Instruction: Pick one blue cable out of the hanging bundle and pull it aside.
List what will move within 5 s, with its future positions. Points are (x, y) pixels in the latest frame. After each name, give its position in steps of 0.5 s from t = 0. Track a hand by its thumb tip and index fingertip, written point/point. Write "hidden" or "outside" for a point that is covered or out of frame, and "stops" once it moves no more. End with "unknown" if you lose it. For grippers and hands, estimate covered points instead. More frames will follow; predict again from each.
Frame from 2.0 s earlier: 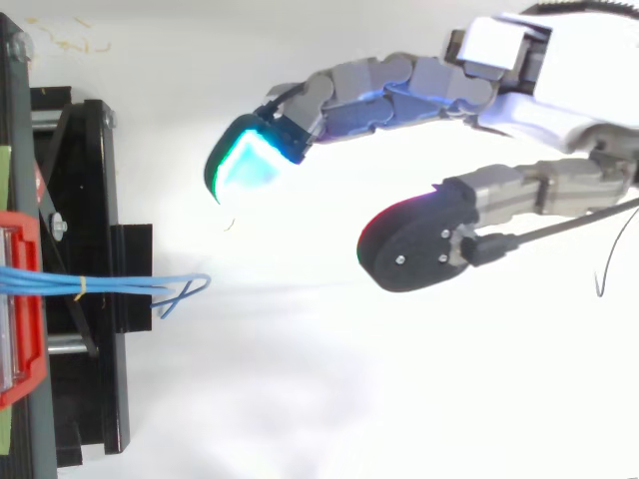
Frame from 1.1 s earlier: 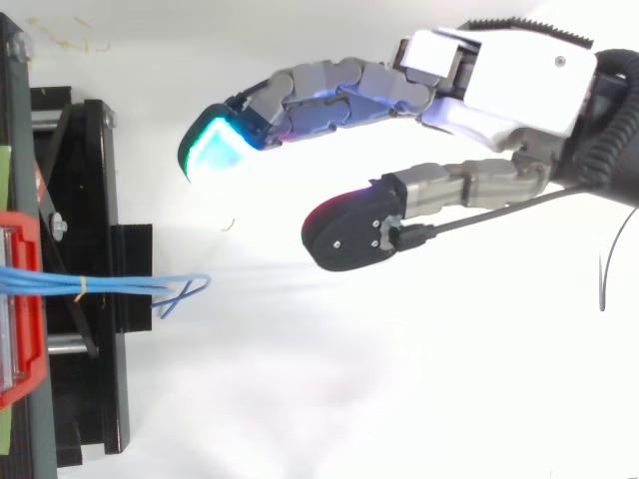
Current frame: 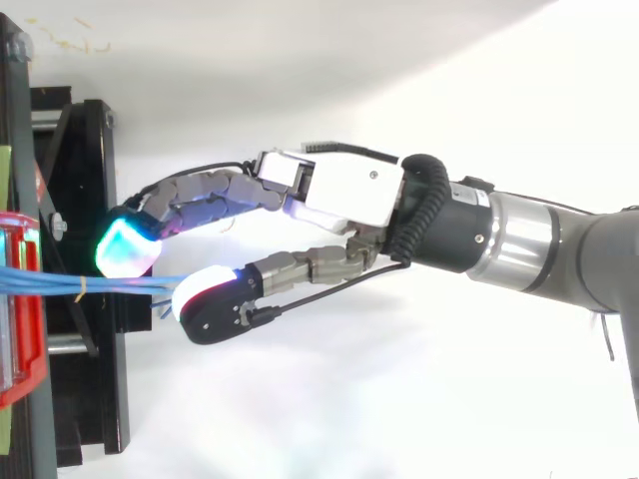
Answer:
blue cable with yellow band: (112, 280) (112, 280) (112, 280) (112, 280) (112, 280) (112, 278) (113, 284) (117, 298) (121, 300) stops
plain blue cable: (102, 285) (102, 285) (102, 285) (102, 285) (102, 285) (103, 283) (105, 289) (109, 306) (113, 309) (116, 311) (118, 312)
plain blue cable: (92, 290) (92, 290) (92, 290) (92, 290) (92, 290) (93, 291) (97, 302) (101, 317) (105, 320) (109, 323) (110, 325)
robot hand with glowing fingertips: (179, 307)/(113, 269) (164, 329)/(103, 304) (159, 322)/(101, 303) (149, 322)/(95, 299) (130, 339)/(84, 309) (119, 348)/(82, 314) (120, 346)/(90, 321) (123, 348)/(93, 337) (130, 359)/(100, 340) (147, 372)/(109, 345) (128, 362)/(114, 347)

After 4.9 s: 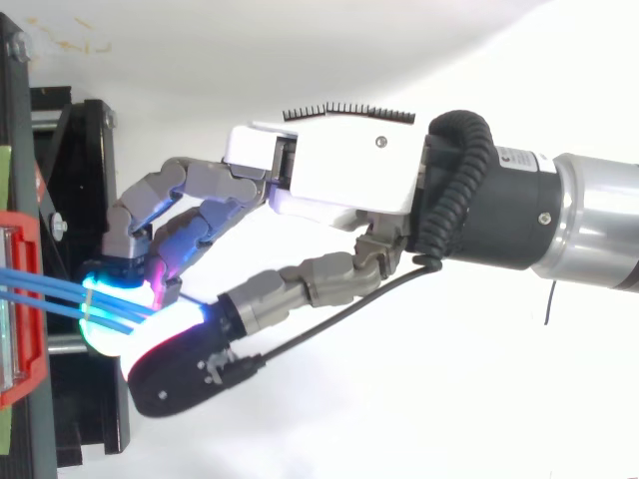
blue cable with yellow band: (124, 304) (124, 302) (126, 305) (133, 307) (140, 309) (141, 304) (146, 298) (154, 295) (157, 295) (163, 288) (178, 272)
plain blue cable: (118, 312) (118, 312) (120, 316) (126, 317) (132, 317) (132, 320) (136, 322) (143, 321) (144, 320) (150, 316) (162, 309)
plain blue cable: (110, 324) (110, 325) (112, 332) (116, 334) (120, 335) (120, 339) (122, 342) (126, 343) (126, 342) (127, 338) (95, 327)
robot hand with glowing fingertips: (129, 365)/(113, 347) (126, 351)/(119, 348) (135, 362)/(121, 351) (143, 368)/(129, 352) (151, 373)/(137, 353) (143, 362)/(135, 356) (154, 367)/(143, 358) (167, 379)/(155, 358) (158, 358)/(153, 356) (182, 366)/(162, 347) (197, 332)/(200, 329)

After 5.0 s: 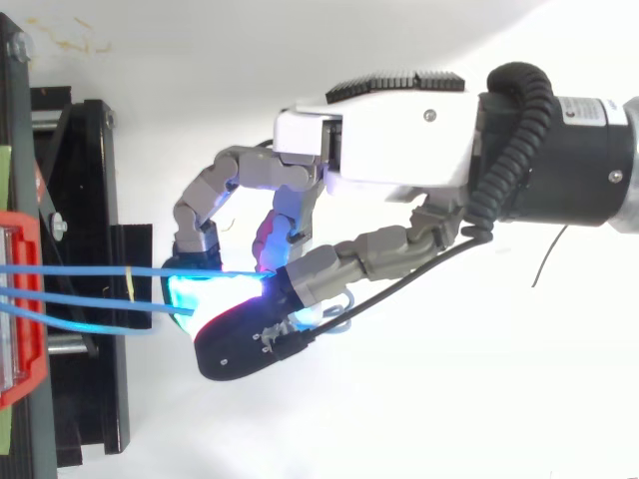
blue cable with yellow band: (178, 272) (182, 270) (182, 257) (182, 221) (184, 190) (194, 142) (205, 79) (195, 107) (189, 126) (185, 130) (184, 136)
plain blue cable: (162, 309) (167, 306) (166, 290) (164, 261) (162, 234) (155, 197) (96, 226) (116, 227) stops
robot hand with glowing fingertips: (197, 332)/(200, 329) (236, 353)/(199, 328) (210, 324)/(195, 316) (210, 280)/(198, 269) (210, 246)/(198, 228) (217, 191)/(209, 162) (230, 95)/(234, 78) (226, 138)/(229, 125) (223, 162)/(223, 148) (214, 159)/(220, 152) (212, 150)/(227, 152)

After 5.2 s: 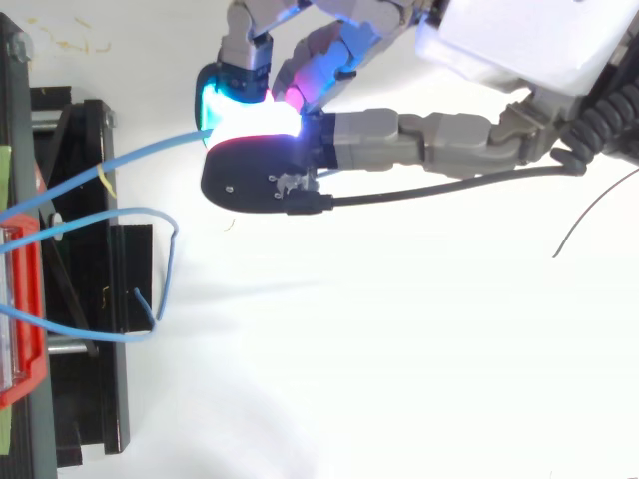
blue cable with yellow band: (184, 139) (184, 153) (186, 161) (187, 169) (185, 167) (185, 174) (185, 188) (184, 198) (179, 208) (177, 215) (176, 221)
robot hand with glowing fingertips: (212, 147)/(231, 152) (216, 168)/(230, 165) (228, 189)/(236, 177) (240, 209)/(242, 189) (226, 195)/(236, 193) (225, 184)/(238, 193) (230, 199)/(239, 193) (231, 207)/(237, 197) (227, 218)/(231, 210) (226, 228)/(228, 219) (226, 237)/(227, 228)

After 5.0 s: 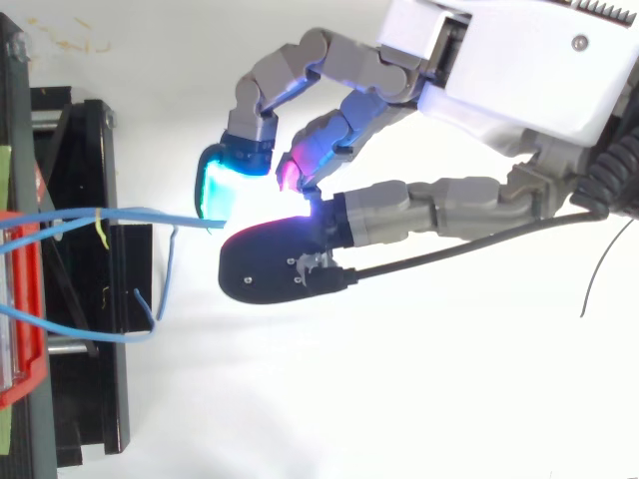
blue cable with yellow band: (176, 221) (176, 218) (176, 216) (176, 214) (176, 215) (175, 230) (170, 295) (169, 331) stops
robot hand with glowing fingertips: (226, 237)/(227, 228) (226, 237)/(228, 229) (226, 237)/(229, 231) (229, 251)/(230, 233) (232, 259)/(232, 235) (231, 277)/(230, 252) (239, 348)/(230, 340) (247, 387)/(234, 391) stops

